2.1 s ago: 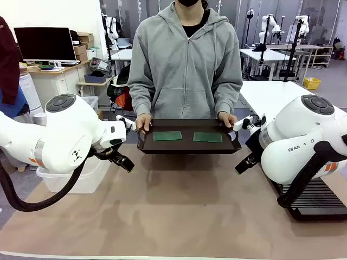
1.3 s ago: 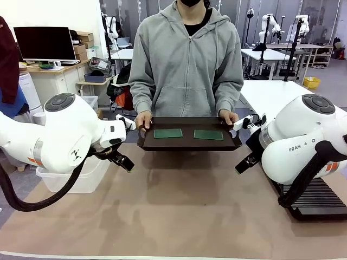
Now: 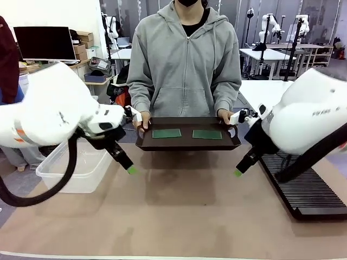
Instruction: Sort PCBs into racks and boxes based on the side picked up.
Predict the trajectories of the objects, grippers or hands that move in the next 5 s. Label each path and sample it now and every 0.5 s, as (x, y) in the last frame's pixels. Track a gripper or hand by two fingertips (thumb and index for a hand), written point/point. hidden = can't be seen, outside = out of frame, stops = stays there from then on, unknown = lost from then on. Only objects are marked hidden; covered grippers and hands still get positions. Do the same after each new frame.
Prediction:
robot's left gripper: (133, 173)/(123, 159) (110, 147)/(108, 132) (106, 142)/(104, 127) (105, 125)/(103, 112) (76, 66)/(74, 56) (46, 50)/(44, 37) (26, 38)/(25, 24) (28, 40)/(27, 26) (27, 40)/(27, 26) (15, 37)/(14, 23) (17, 36)/(16, 23)
robot's right gripper: (250, 162)/(236, 174) (269, 136)/(262, 150) (277, 131)/(272, 144) (288, 112)/(281, 125) (328, 52)/(320, 61) outside outside outside outside outside outside

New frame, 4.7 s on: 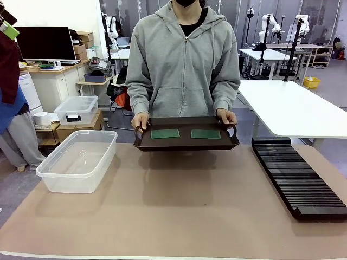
hand on the left: (144, 129)/(140, 132) (145, 129)/(140, 132) (145, 129)/(140, 132) (145, 129)/(141, 132) (145, 129)/(141, 131) (146, 128)/(142, 131) (146, 128)/(142, 131) (146, 128)/(142, 131) (146, 127)/(142, 130) (148, 125)/(144, 128) (150, 123)/(146, 126)
hand on the right: (227, 124)/(230, 127) (227, 124)/(231, 127) (227, 124)/(231, 127) (227, 124)/(231, 127) (227, 124)/(231, 126) (228, 124)/(232, 126) (228, 124)/(232, 126) (228, 124)/(232, 127) (220, 120)/(235, 120) (209, 121)/(233, 122) (203, 124)/(226, 129)
robot's left gripper: (16, 37)/(15, 23) (17, 33)/(16, 20) (20, 30)/(18, 17) stops

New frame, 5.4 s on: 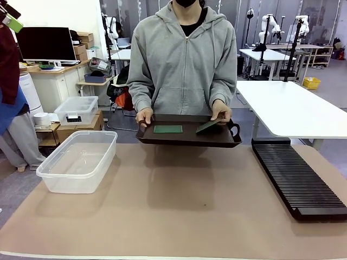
dark brown tray: (189, 131) (182, 132) (176, 129) (174, 127) (177, 127) (182, 129) (186, 131) stops
green circuit board: (209, 125) (221, 93) (229, 71) (227, 78) (229, 85) (233, 89) (237, 91) stops
green circuit board: (168, 129) (162, 129) (156, 127) (154, 125) (156, 125) (161, 127) (164, 128) stops
hand on the left: (149, 123)/(144, 126) (144, 123)/(139, 126) (137, 121)/(133, 124) (135, 119)/(130, 122) (137, 119)/(132, 122) (141, 120)/(137, 123) (144, 122)/(139, 124) stops
hand on the right: (212, 120)/(223, 122) (228, 91)/(228, 94) (235, 68)/(227, 73) (232, 76)/(225, 81) (234, 81)/(226, 87) (238, 86)/(228, 91) (240, 88)/(230, 94) stops

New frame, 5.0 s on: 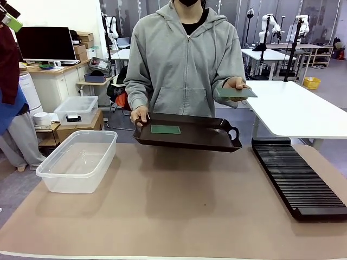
green circuit board: (235, 93) (235, 93) (235, 93) (235, 93) (236, 93) (237, 93) (238, 93) (239, 94) (240, 95) (241, 93) (244, 91)
robot's right gripper: outside outside (334, 48)/(339, 17) (307, 74)/(311, 44) (288, 87)/(292, 57) (288, 87)/(292, 57) (278, 97)/(281, 70) (261, 104)/(264, 78) (253, 101)/(257, 76) (248, 91)/(249, 84) (247, 92)/(249, 83)

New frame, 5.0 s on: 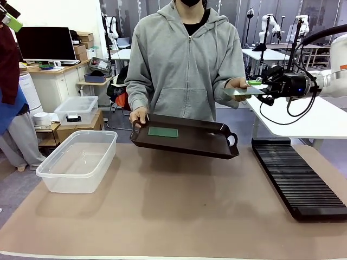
dark brown tray: (185, 136) (184, 137) (184, 137) (183, 135) (183, 133) (182, 131) (182, 127) (183, 127) (184, 127) stops
green circuit board: (244, 91) (243, 88) (243, 88) (243, 88) (243, 88) (243, 88) (245, 88) (261, 86) (272, 88) (277, 97) (282, 106)
green circuit board: (163, 132) (162, 133) (163, 133) (162, 132) (161, 131) (159, 129) (160, 125) (162, 125) (162, 126) (163, 127) (163, 128)
hand on the right: (244, 88)/(234, 94) (245, 83)/(235, 92) (245, 83)/(235, 92) (246, 82)/(240, 93) (247, 81)/(246, 94) (248, 80)/(252, 96) (224, 119)/(229, 125) stops
robot's right gripper: (247, 92)/(249, 83) (249, 87)/(249, 87) (249, 87)/(249, 87) (249, 87)/(249, 87) (249, 87)/(249, 87) (249, 87)/(249, 87) (250, 88)/(251, 87) (268, 75)/(268, 75) (279, 83)/(279, 83) (276, 86)/(276, 86) (289, 104)/(289, 104)

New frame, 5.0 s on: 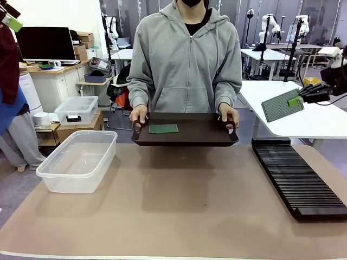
green circuit board: (282, 106) (296, 125) (306, 129) (305, 127) (300, 136) (298, 143) (296, 150) (294, 156) (293, 157) (291, 158) (290, 158)
robot's right gripper: (289, 104)/(289, 104) (302, 123)/(303, 123) (312, 128)/(313, 128) (311, 126)/(311, 126) (307, 134)/(307, 134) (302, 145)/(303, 145) (301, 152)/(301, 152) (299, 156)/(299, 156) stops

